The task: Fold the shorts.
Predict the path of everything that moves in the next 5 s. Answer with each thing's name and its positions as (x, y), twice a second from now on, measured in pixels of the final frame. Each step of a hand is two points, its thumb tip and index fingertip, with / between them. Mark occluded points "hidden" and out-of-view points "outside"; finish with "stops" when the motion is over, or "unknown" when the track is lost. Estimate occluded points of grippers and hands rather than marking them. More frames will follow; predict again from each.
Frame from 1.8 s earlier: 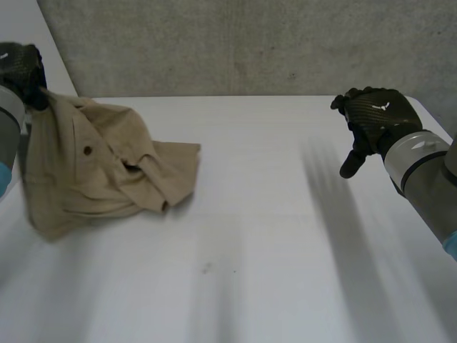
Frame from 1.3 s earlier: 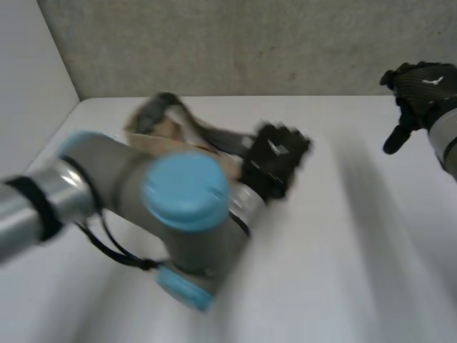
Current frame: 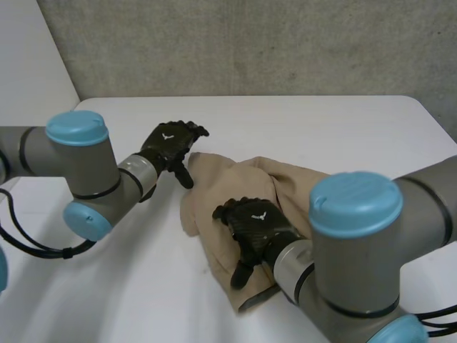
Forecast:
khaki shorts: (261, 218) (235, 153) (209, 88) (182, 171) (193, 167) (193, 166) (218, 173) (225, 102) (246, 131) (249, 178) (248, 169)
left black-gloved robot hand: (189, 186)/(207, 134) outside outside (172, 152)/(178, 135) (179, 124)/(184, 105) (177, 130)/(179, 111) (169, 193)/(174, 174) (152, 78)/(157, 62) (161, 149)/(168, 130) (174, 234)/(181, 208) (166, 250)/(173, 217)
right black-gloved robot hand: (236, 285)/(215, 216) outside outside (302, 169)/(286, 117) (252, 225)/(245, 173) (250, 208)/(246, 186) (301, 168)/(286, 143) (295, 72)/(283, 45) (310, 152)/(298, 128) (317, 215)/(307, 193) (318, 213)/(310, 191)

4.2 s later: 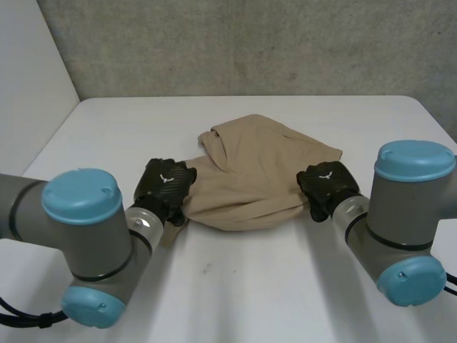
khaki shorts: (250, 177) (249, 179) (247, 146) (243, 90) (246, 101) (250, 128) (253, 156) (247, 192) (240, 227) (236, 242) (236, 242)
left black-gloved robot hand: (179, 222)/(187, 201) (170, 242)/(177, 213) outside outside outside outside (155, 202)/(164, 184) (161, 209)/(173, 187) (168, 216)/(183, 190) (160, 214)/(174, 191) (146, 216)/(159, 188)
right black-gloved robot hand: (317, 217)/(304, 195) (318, 214)/(308, 192) outside outside outside outside (323, 194)/(311, 171) (334, 229)/(316, 207) (344, 265)/(321, 242) (347, 279)/(323, 255) (345, 275)/(321, 251)

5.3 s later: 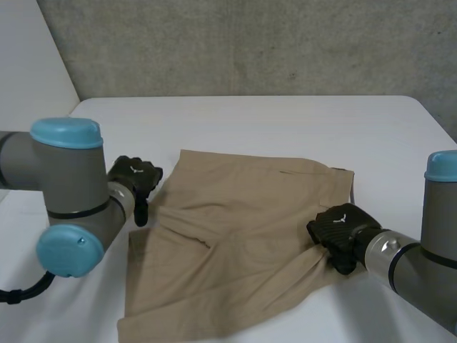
khaki shorts: (236, 242) (244, 227) (253, 202) (269, 184) (270, 186) (271, 186) (273, 184) (276, 182) (265, 185) (245, 190) (233, 194)
left black-gloved robot hand: (141, 224)/(157, 182) (160, 322)/(182, 273) (179, 180)/(188, 163) (196, 150)/(207, 118) (183, 175)/(199, 121) (170, 228)/(187, 181) (170, 223)/(186, 180) (171, 217)/(184, 179) (166, 200)/(178, 157) (158, 175)/(170, 120) (168, 182)/(177, 123)
right black-gloved robot hand: (342, 270)/(318, 244) (334, 240)/(320, 216) (336, 207)/(322, 182) (340, 160)/(330, 124) (338, 159)/(330, 117) (334, 178)/(328, 163) (348, 186)/(341, 170) (363, 195)/(355, 177) (337, 187)/(328, 161) (284, 169)/(272, 130) (257, 177)/(245, 135)

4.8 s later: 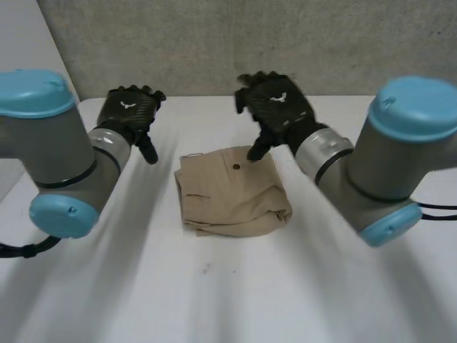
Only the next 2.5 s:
left black-gloved robot hand: (153, 161)/(164, 98) (190, 214)/(196, 161) (147, 154)/(149, 84) (121, 129)/(123, 49) (122, 137)/(125, 57) (124, 139)/(127, 59)
right black-gloved robot hand: (252, 158)/(239, 111) (265, 206)/(255, 172) (308, 150)/(300, 93) (343, 126)/(336, 53) (325, 152)/(316, 93) (276, 184)/(264, 153)

